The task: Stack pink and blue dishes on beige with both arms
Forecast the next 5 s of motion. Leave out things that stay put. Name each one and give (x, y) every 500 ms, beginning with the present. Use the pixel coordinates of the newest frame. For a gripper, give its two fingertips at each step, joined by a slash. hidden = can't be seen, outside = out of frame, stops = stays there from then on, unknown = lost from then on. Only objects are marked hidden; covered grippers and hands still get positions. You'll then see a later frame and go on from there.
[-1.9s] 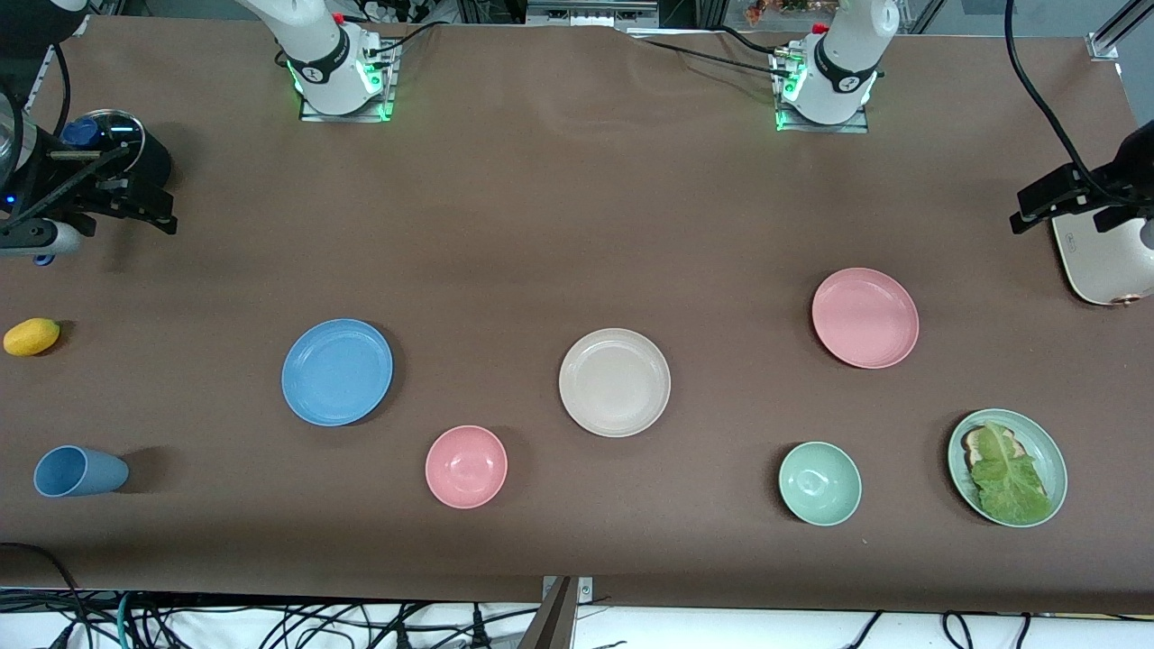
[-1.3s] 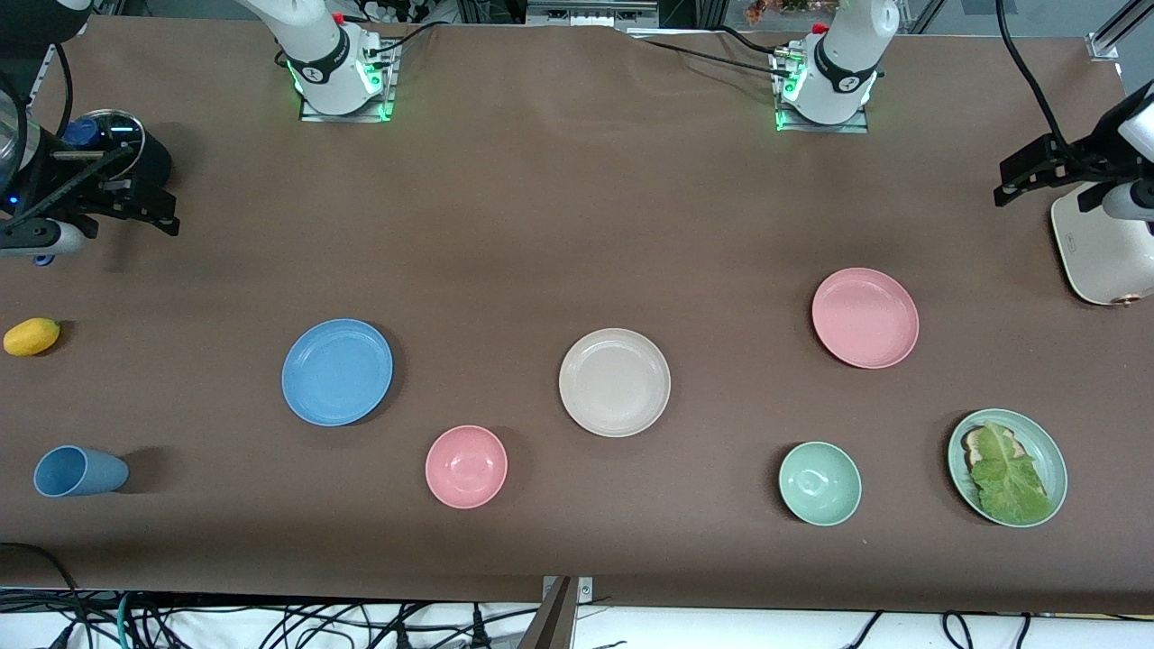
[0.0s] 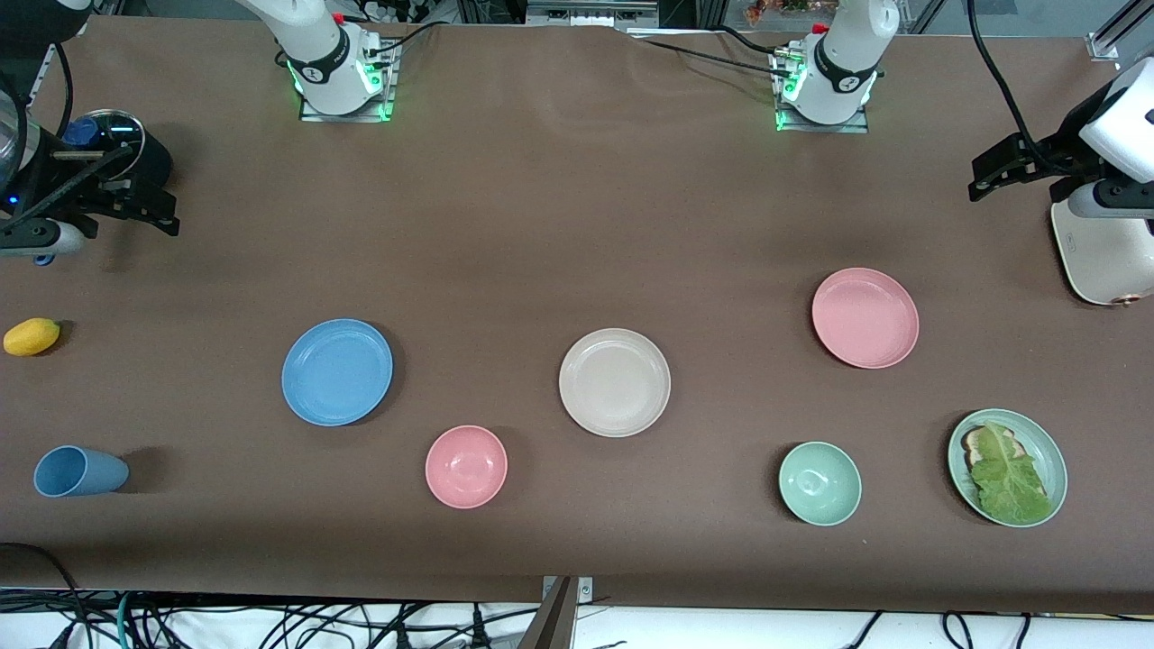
robot's left gripper: (974, 193)/(1049, 194) (972, 198)/(1047, 199) (972, 211)/(1044, 211) (978, 215)/(1050, 214) (946, 270)/(1009, 268) (909, 312)/(966, 311) (897, 337)/(948, 338) (904, 336)/(949, 344) (903, 327)/(943, 341) (890, 312)/(929, 326) (893, 307)/(930, 320)

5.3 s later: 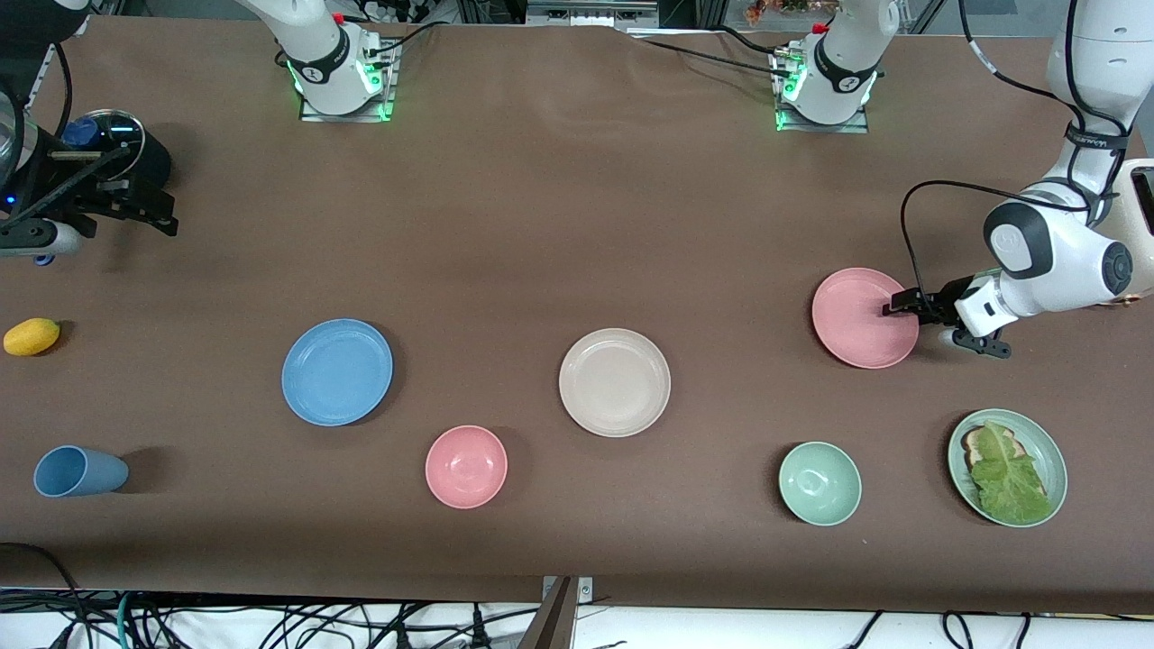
pink plate: (865, 317) (856, 319) (846, 320) (815, 326) (748, 339) (675, 354) (624, 364) (615, 373) stops
robot's left gripper: (886, 311)/(916, 320) (898, 318)/(903, 319) (899, 319)/(902, 320) (869, 328)/(872, 328) (796, 333)/(799, 333) (718, 341)/(721, 340) (665, 346)/(668, 345) (658, 353)/(661, 352) (652, 363)/(668, 358) (643, 368)/(682, 357) (693, 360)/(742, 356)
robot's right gripper: (97, 231)/(172, 230) (97, 231)/(171, 230) (93, 231)/(168, 230) (93, 231)/(168, 230) (93, 231)/(167, 230) (94, 231)/(168, 231) (98, 229)/(172, 229) (97, 229)/(171, 228) (95, 230)/(169, 230) (92, 235)/(165, 236) (152, 293)/(218, 293)

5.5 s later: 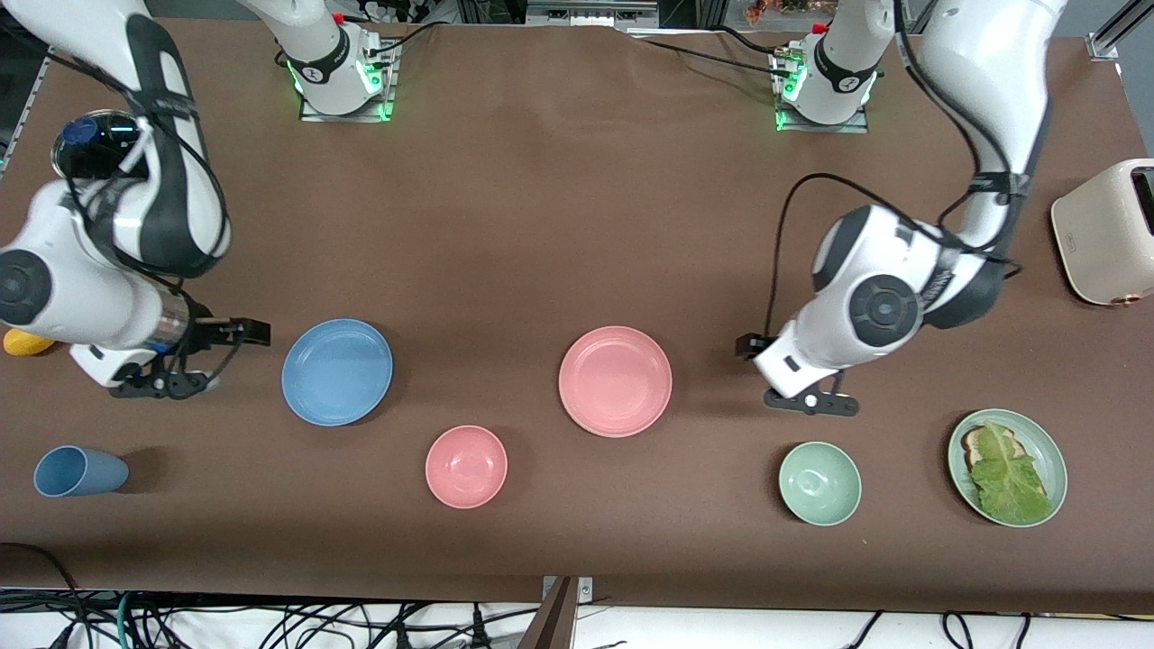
blue plate: (337, 371) (337, 371) (337, 371) (339, 371) (346, 369) (389, 365) (513, 355) (605, 363) (616, 374) stops
robot's left gripper: (748, 354)/(803, 360) (852, 355)/(909, 366) (904, 345)/(963, 356) (947, 314)/(1017, 326) (977, 253)/(1056, 265) (1006, 234)/(1087, 240) (1004, 201)/(1081, 209) (983, 194)/(1058, 204) stops
robot's right gripper: (208, 343)/(263, 340) (241, 359)/(290, 356) (262, 371)/(300, 369) (285, 373)/(293, 373) (289, 370)/(294, 370) (315, 375)/(317, 374) (454, 350)/(456, 350) (556, 346)/(558, 346) (564, 356)/(566, 356) (556, 359)/(572, 364) (478, 367)/(528, 380)

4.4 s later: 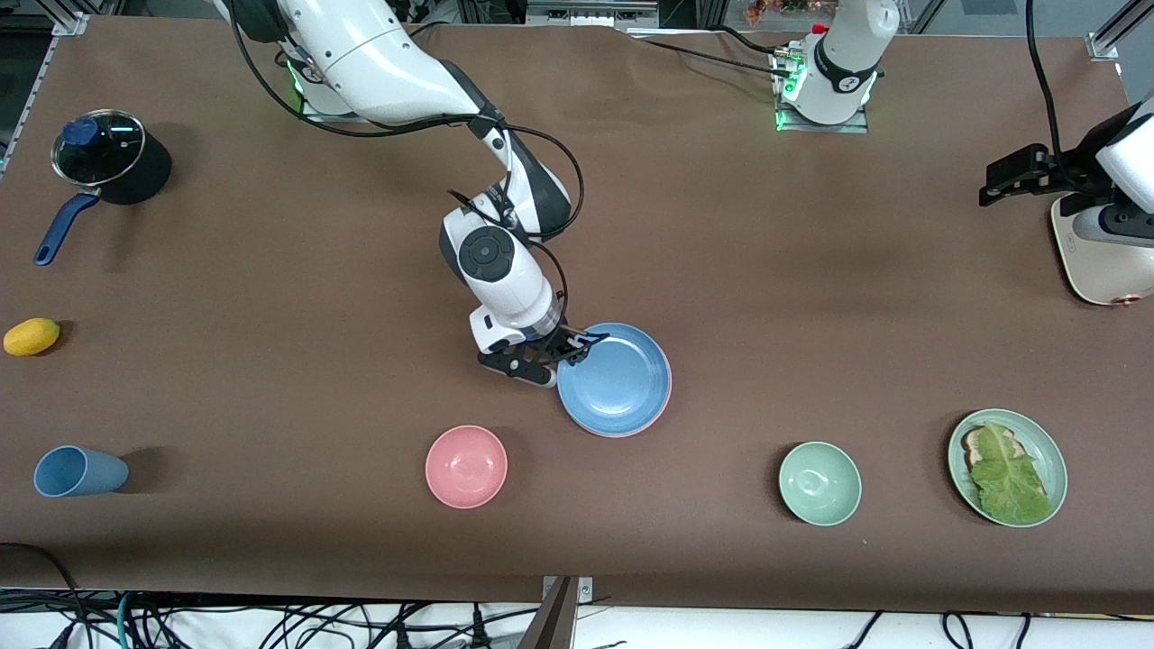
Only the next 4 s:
robot's right gripper: (560, 358)/(571, 362) (492, 366)/(539, 379) (348, 349)/(408, 357) (205, 274)/(272, 275) (148, 229)/(217, 225) (129, 208)/(202, 203) (129, 184)/(202, 179) (124, 189)/(197, 185) (122, 208)/(195, 205)

